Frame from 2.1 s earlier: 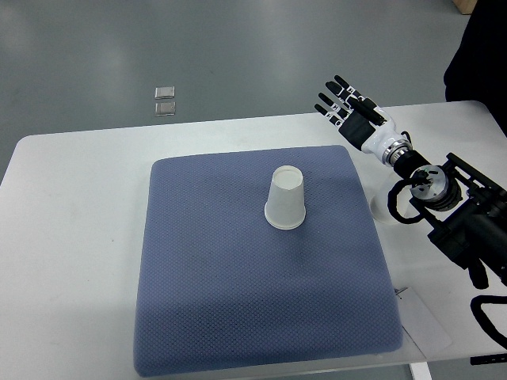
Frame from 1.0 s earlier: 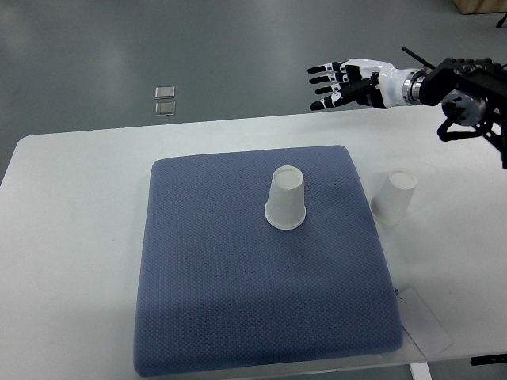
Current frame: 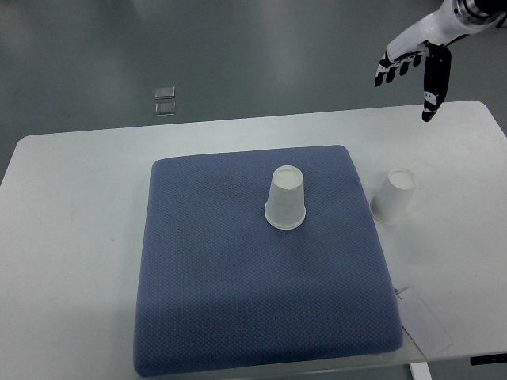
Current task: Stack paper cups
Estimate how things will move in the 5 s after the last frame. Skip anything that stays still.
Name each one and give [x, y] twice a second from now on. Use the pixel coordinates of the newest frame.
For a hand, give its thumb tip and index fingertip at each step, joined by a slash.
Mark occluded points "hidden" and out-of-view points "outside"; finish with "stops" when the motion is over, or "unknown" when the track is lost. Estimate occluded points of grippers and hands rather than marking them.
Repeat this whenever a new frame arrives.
white paper cup: [393, 197] [393, 197] [393, 197] [393, 197] [393, 197] [394, 197] [395, 193] [407, 152] [440, 52] [398, 43] [327, 77]
five-fingered robot hand: [425, 120]/[376, 85] [425, 151]/[385, 116] [425, 179]/[393, 144] [423, 193]/[395, 157] [412, 201]/[386, 165] [411, 202]/[389, 170] [410, 196]/[393, 170] [425, 154]/[405, 128] [464, 50]/[437, 23] [423, 39]/[396, 14] [348, 75]/[316, 47]

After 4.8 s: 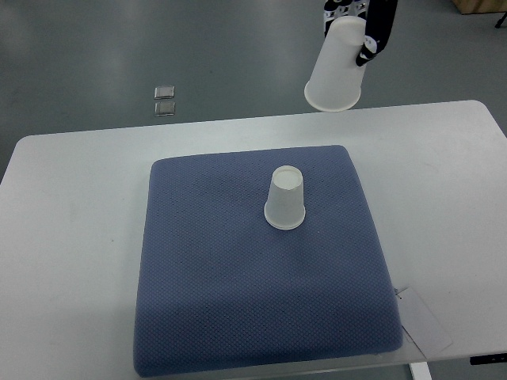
white paper cup: [337, 65] [312, 95] [287, 126] [279, 142] [282, 149] [285, 155] [288, 161] [291, 165] [286, 183] [286, 195] [286, 195]
five-fingered robot hand: [359, 63]/[326, 35] [331, 93]/[299, 66] [303, 123]/[272, 97] [294, 140]/[264, 114] [298, 147]/[269, 122] [301, 153]/[272, 128] [304, 159]/[276, 134] [306, 164]/[280, 139] [311, 169]/[278, 143] [314, 160]/[281, 132] [301, 91]/[298, 60]

